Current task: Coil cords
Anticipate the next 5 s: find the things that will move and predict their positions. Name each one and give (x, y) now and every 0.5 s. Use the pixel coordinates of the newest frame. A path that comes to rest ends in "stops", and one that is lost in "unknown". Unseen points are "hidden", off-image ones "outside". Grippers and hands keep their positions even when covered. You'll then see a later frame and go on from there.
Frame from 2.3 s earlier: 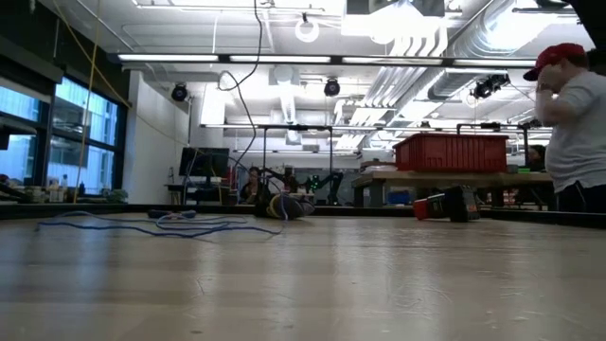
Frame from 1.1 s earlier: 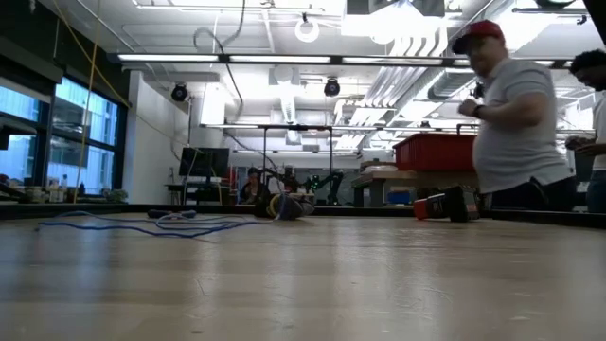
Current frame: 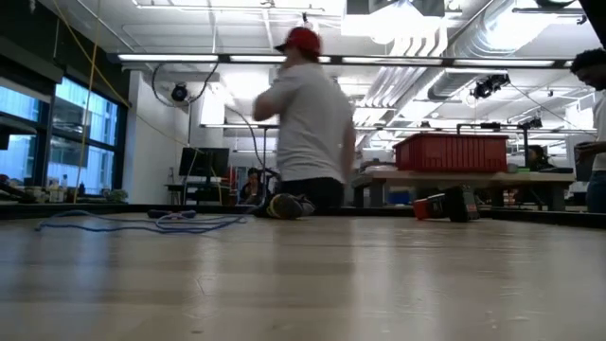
blue cord: (186, 170) (187, 167) (201, 165) (195, 168) (189, 170) (185, 172) (191, 170) (195, 169) (184, 165) (176, 168) (176, 178)

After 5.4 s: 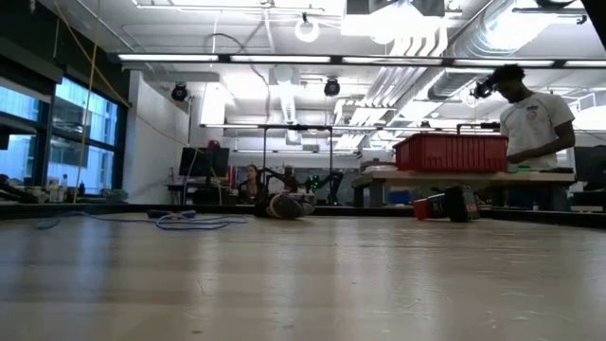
blue cord: (174, 176) (176, 159) (186, 172) (192, 178) (191, 175) (194, 171) (195, 172) (190, 172) (179, 170) (177, 170) (168, 169)

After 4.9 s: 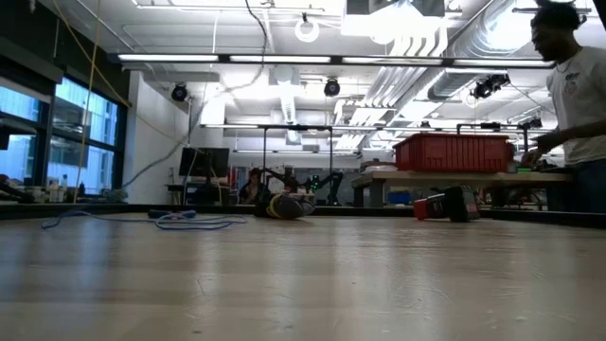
blue cord: (174, 170) (141, 164) (133, 166) (132, 167) (144, 169) (173, 172) (186, 180) (191, 180) (190, 177) (189, 175) (186, 180)

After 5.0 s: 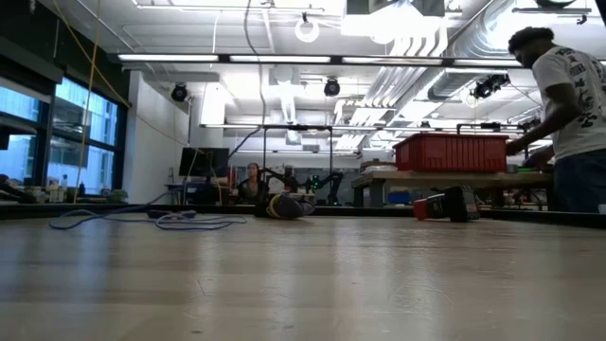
blue cord: (186, 180) (186, 179) (185, 180) (175, 176) (153, 167) (157, 168) (159, 167) (163, 167) (174, 169) (181, 171) (189, 173)

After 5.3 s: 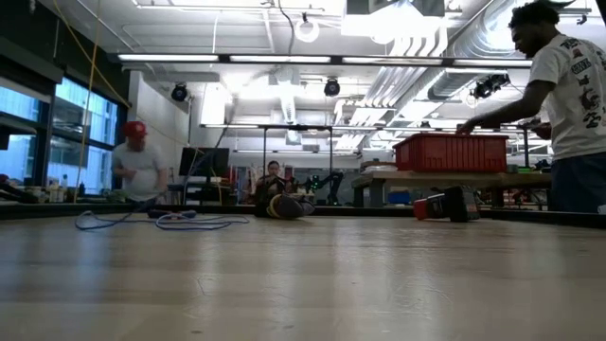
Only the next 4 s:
blue cord: (193, 174) (181, 170) (171, 170) (174, 169) (174, 169) (167, 170) (157, 170) (150, 170) (151, 170)

